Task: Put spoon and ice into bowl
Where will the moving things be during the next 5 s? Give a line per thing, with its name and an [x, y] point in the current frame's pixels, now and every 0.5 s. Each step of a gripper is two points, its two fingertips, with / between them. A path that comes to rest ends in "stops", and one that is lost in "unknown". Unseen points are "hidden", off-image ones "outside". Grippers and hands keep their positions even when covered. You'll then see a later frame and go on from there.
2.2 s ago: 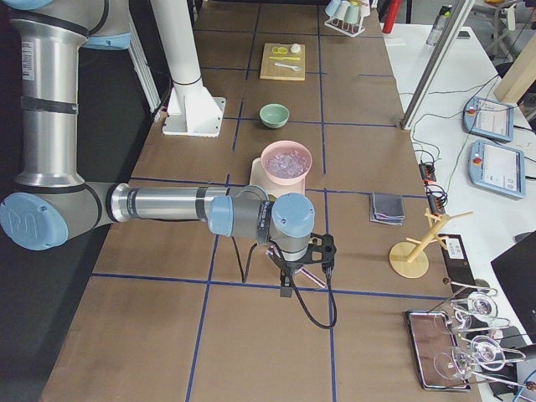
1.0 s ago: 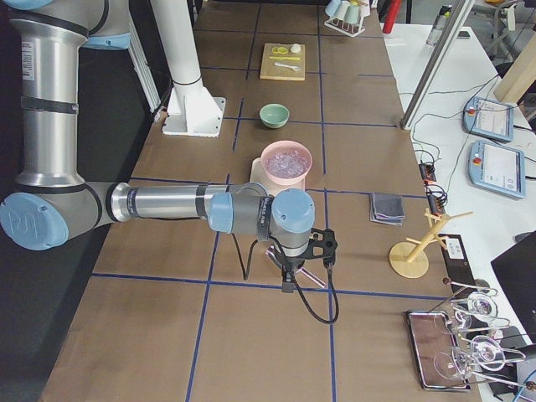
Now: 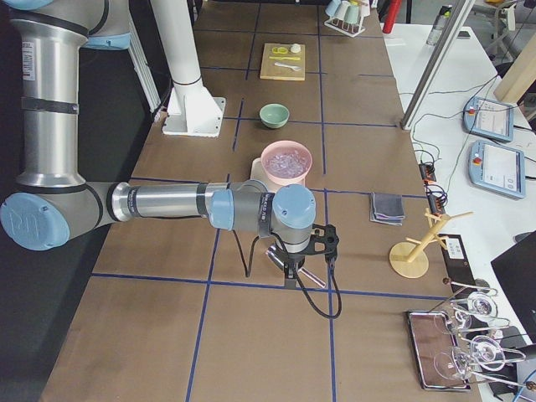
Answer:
robot's left gripper: [297, 1]/[296, 7] [293, 25]/[293, 32] [287, 48]/[287, 56] [285, 60]/[285, 68] [285, 62]/[285, 70] [285, 64]/[285, 71] [285, 65]/[285, 71] [285, 66]/[285, 71] [285, 67]/[285, 70] [285, 67]/[285, 68] [284, 63]/[284, 64]
robot's right gripper: [290, 251]/[290, 282] [294, 246]/[295, 276] [293, 247]/[294, 277] [294, 246]/[294, 277] [293, 246]/[293, 277] [294, 245]/[294, 276] [295, 245]/[294, 275] stops

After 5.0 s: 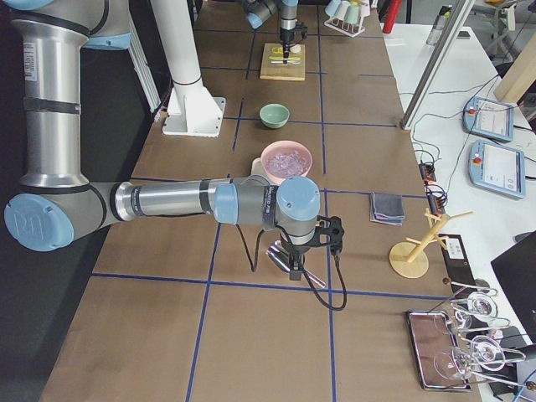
white plastic spoon: [286, 62] [277, 71] [272, 84] [268, 95] hidden hidden hidden hidden hidden hidden [267, 116]
robot's left gripper: [284, 62]/[284, 64] [277, 70]/[277, 71] [265, 85]/[265, 87] [267, 99]/[268, 101] [268, 107]/[268, 109] [265, 109]/[266, 115] [267, 96]/[270, 108] [273, 68]/[274, 78] [279, 42]/[278, 52] [283, 27]/[281, 37] [284, 24]/[281, 35]
robot's right gripper: [297, 240]/[296, 271] [299, 228]/[298, 258] [300, 199]/[298, 227] [299, 171]/[296, 197] [300, 155]/[297, 179] [299, 145]/[296, 169] [297, 140]/[295, 163] [295, 134]/[293, 154] [290, 139]/[289, 157] [286, 148]/[287, 165] [284, 151]/[285, 167]

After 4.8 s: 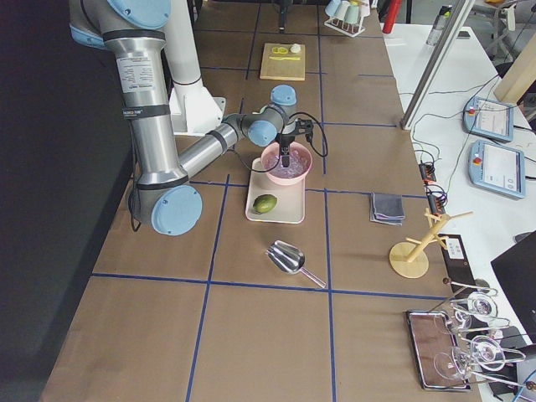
clear ice cube: [285, 166] [285, 166] [285, 165] [285, 165] [285, 162] [286, 141] [286, 120] [284, 107] [280, 107] [277, 112] [275, 121]
robot's left gripper: [283, 25]/[281, 35] [284, 24]/[281, 35] [284, 24]/[281, 35] [284, 24]/[281, 35] [283, 24]/[281, 35] [286, 21]/[283, 32] [292, 8]/[287, 18] outside/[292, 4] outside stops
robot's right gripper: [285, 149]/[286, 166] [284, 153]/[285, 168] [284, 156]/[284, 169] [283, 159]/[284, 169] [285, 160]/[285, 166] [287, 139]/[287, 145] [286, 113]/[286, 118] [284, 102]/[284, 107] [278, 102]/[278, 106] [276, 98]/[277, 109] [283, 97]/[284, 111]

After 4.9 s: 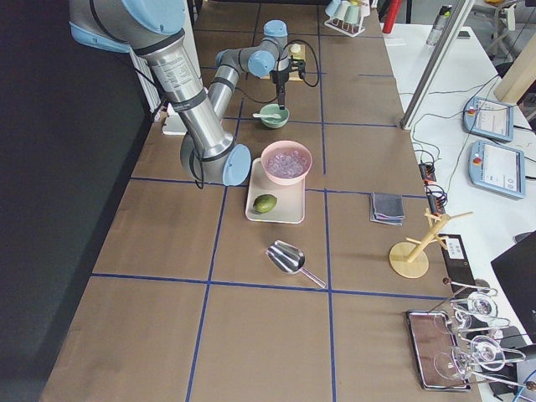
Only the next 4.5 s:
robot's right gripper: [280, 95]/[281, 109] [293, 110]/[297, 125] [306, 145]/[313, 162] [311, 195]/[319, 218] [305, 258]/[313, 288] [295, 275]/[301, 307] [294, 272]/[294, 304] stops

